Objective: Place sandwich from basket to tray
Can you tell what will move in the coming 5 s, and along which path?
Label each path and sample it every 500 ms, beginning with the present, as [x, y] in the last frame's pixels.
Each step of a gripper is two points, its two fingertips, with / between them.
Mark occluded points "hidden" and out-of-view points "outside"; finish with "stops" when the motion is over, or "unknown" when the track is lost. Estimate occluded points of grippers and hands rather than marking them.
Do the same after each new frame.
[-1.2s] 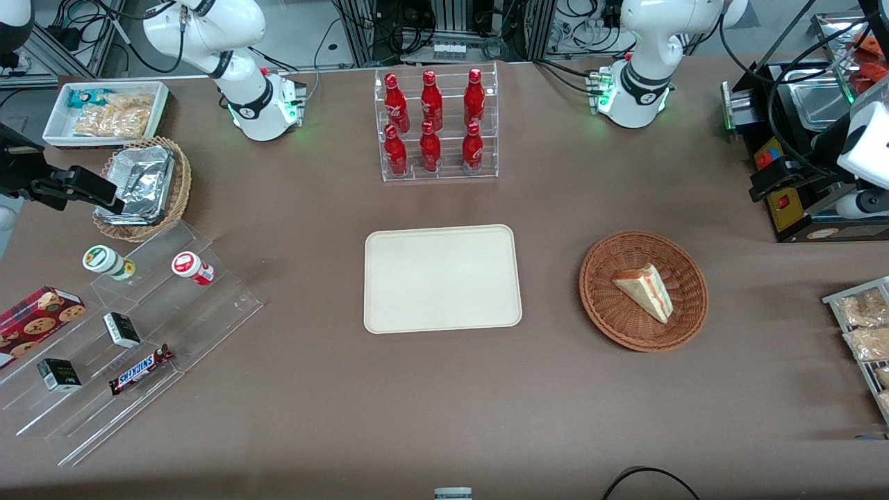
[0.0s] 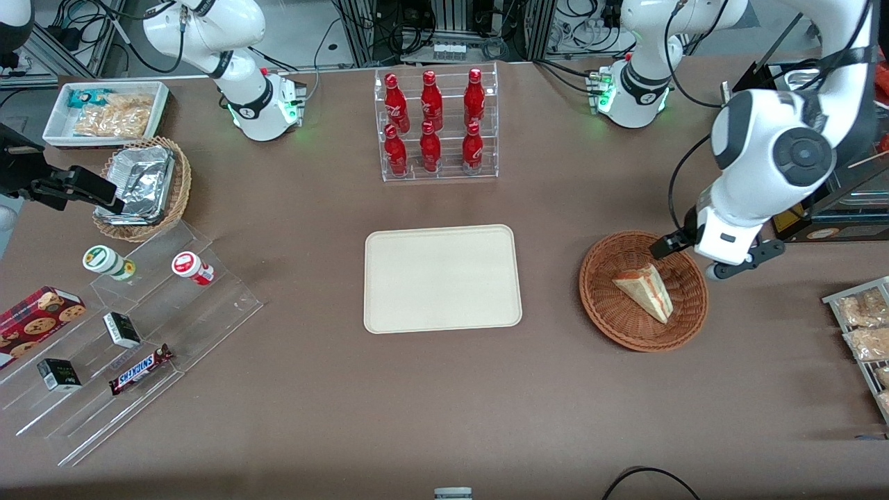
triangular sandwich: [645, 292] [645, 292] [645, 293] [647, 297] [641, 295] [582, 285] [486, 277] [445, 270] [434, 267] stops
gripper: [658, 256]/[695, 238] [644, 275]/[672, 251] [635, 286]/[662, 262] [632, 289]/[650, 272] [653, 286]/[661, 278] [569, 261]/[575, 257] [473, 246]/[480, 245] [437, 247]/[443, 247] [433, 250]/[440, 250] [418, 251]/[450, 251] [469, 237]/[513, 228]

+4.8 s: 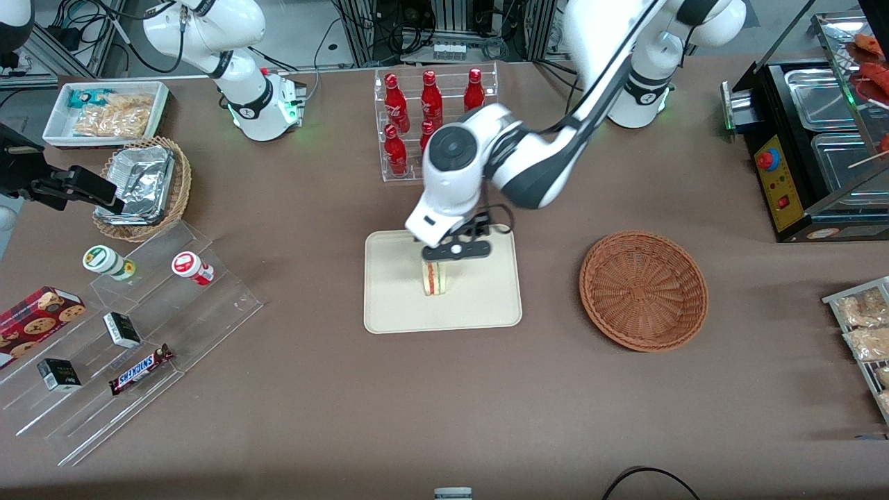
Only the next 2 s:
gripper: [433, 244]/[474, 240] [538, 227]/[586, 211] [658, 217]/[710, 204] [722, 201]/[776, 191] [763, 180]/[820, 175]

